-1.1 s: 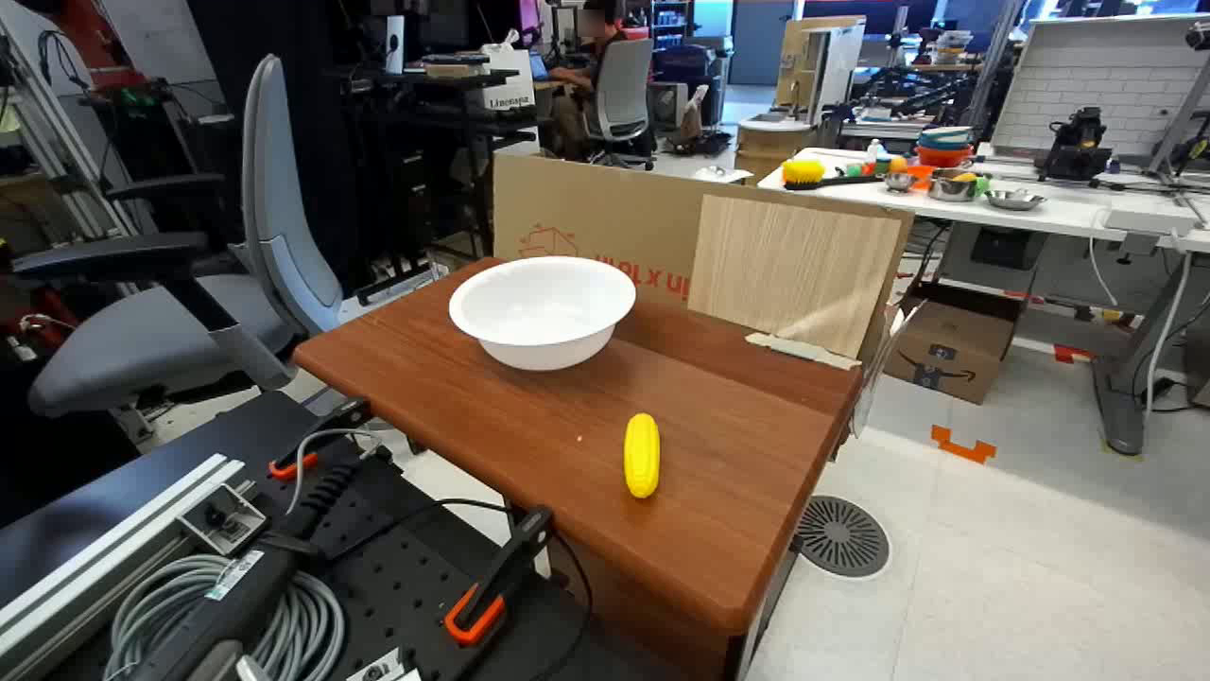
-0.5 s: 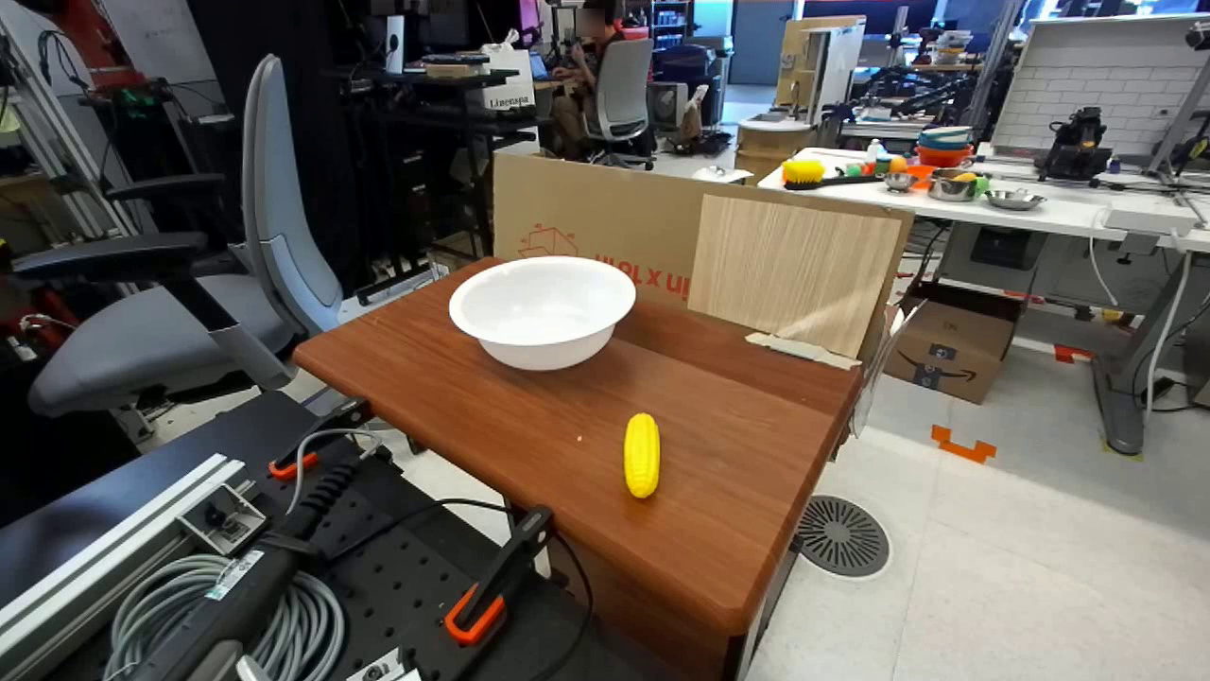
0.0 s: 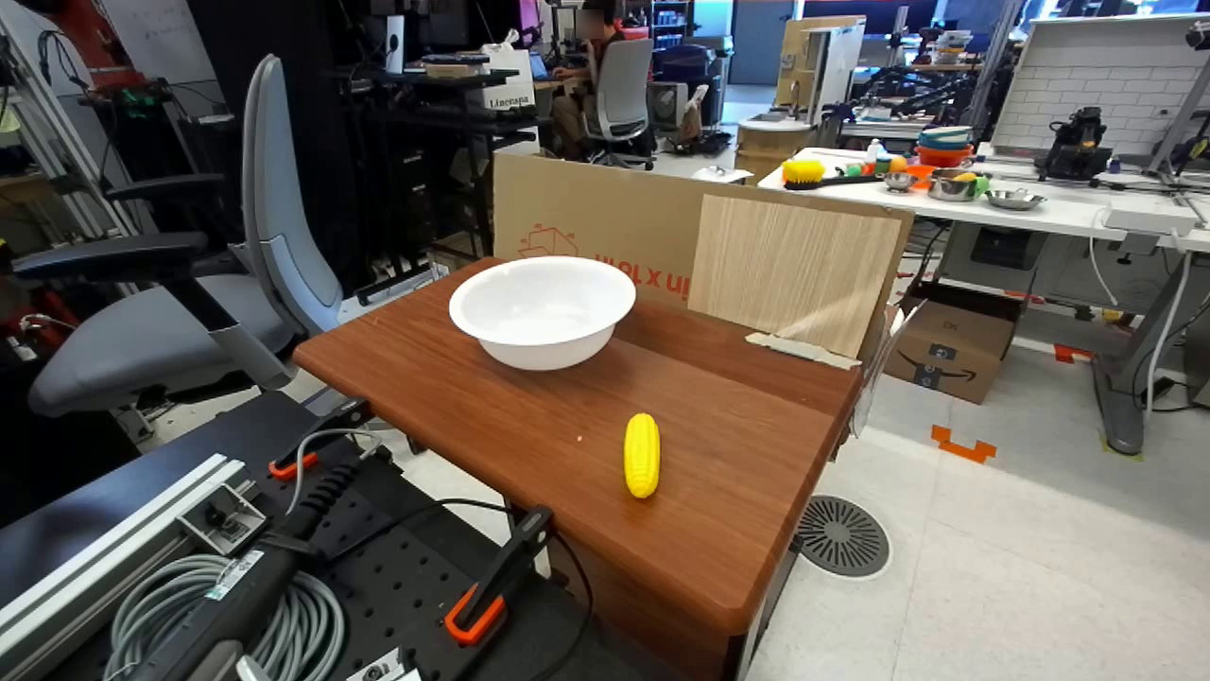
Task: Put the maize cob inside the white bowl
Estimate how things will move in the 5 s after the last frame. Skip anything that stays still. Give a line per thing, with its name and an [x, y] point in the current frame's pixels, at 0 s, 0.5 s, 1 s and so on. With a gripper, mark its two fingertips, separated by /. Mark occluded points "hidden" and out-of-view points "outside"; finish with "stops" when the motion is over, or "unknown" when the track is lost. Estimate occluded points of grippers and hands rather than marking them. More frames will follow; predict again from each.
yellow maize cob: [641, 456] [641, 456] [641, 456] [641, 456] [641, 456] [641, 456] [641, 456] [641, 456] [641, 456] [655, 461] [690, 469]
gripper: outside [732, 64]/[596, 41] [732, 91]/[594, 68] [762, 151]/[616, 144] [730, 195]/[608, 202] [663, 278]/[556, 266] [655, 301]/[550, 286] [656, 336]/[555, 322] [690, 432]/[594, 407] [722, 477]/[638, 445] [713, 471]/[682, 456]

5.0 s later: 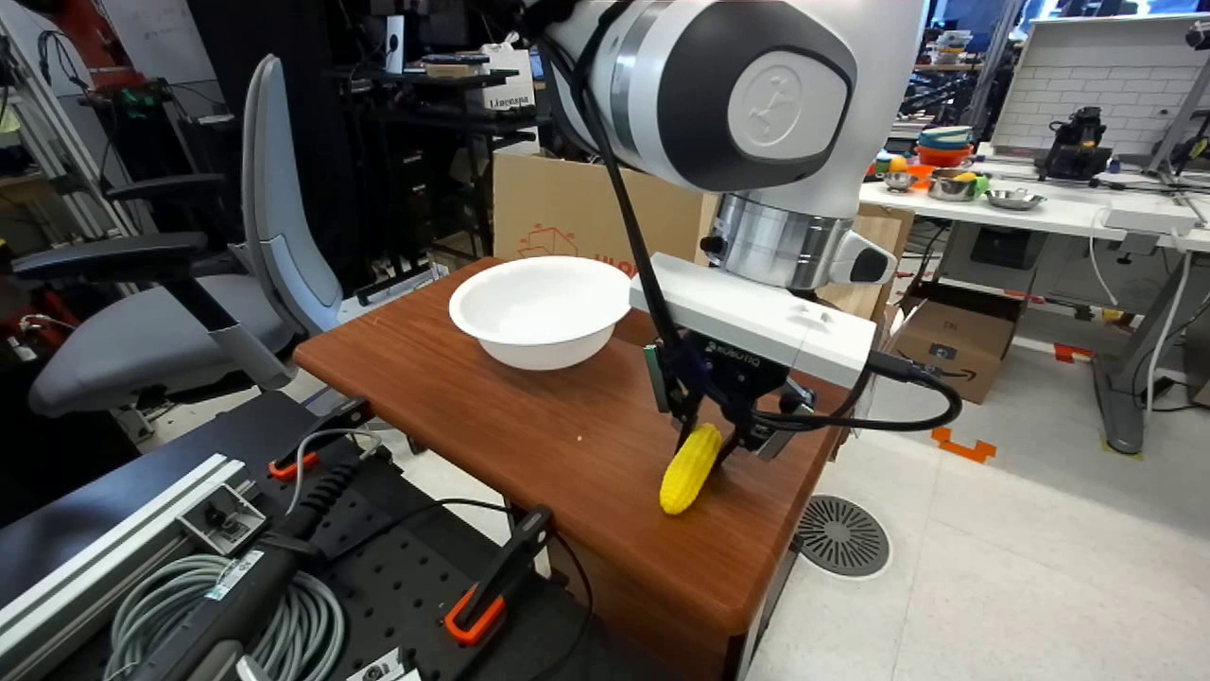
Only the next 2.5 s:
yellow maize cob: [690, 469] [673, 414] [614, 276] [559, 259] [548, 285] [548, 305]
gripper: [713, 471]/[682, 456] [695, 422]/[669, 410] [635, 282]/[610, 274] [573, 252]/[550, 246] [566, 298]/[544, 291] [579, 310]/[540, 297]

